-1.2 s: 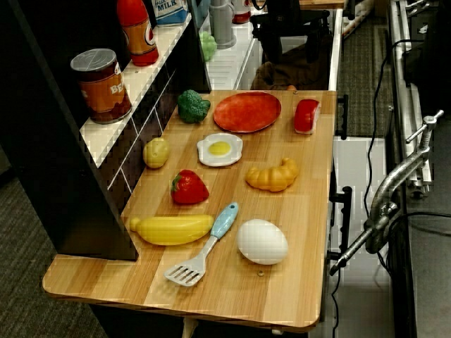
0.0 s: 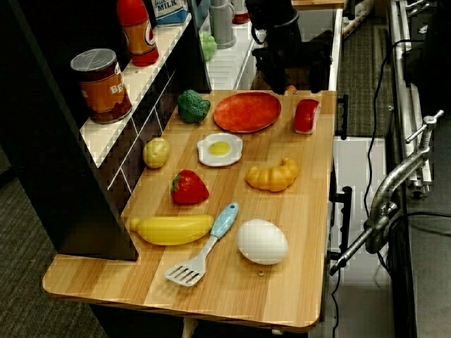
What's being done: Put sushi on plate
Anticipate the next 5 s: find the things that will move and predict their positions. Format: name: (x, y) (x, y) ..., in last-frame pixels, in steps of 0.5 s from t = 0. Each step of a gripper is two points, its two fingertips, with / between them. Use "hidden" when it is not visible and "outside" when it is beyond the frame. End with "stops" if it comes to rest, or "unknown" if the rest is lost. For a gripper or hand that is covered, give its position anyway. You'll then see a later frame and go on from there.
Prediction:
red and white sushi: (307, 116) (307, 116) (307, 116) (307, 116) (307, 116) (306, 116) (301, 117) (297, 117) (290, 105) (284, 90) (277, 75)
black robot gripper: (279, 94)/(316, 92) (298, 98)/(336, 96) (316, 102)/(356, 100) (302, 89)/(340, 84) (293, 94)/(331, 90) (286, 103)/(323, 101) (284, 109)/(319, 108) (282, 114)/(314, 114) (276, 104)/(307, 103) (269, 89)/(300, 88) (263, 74)/(293, 72)

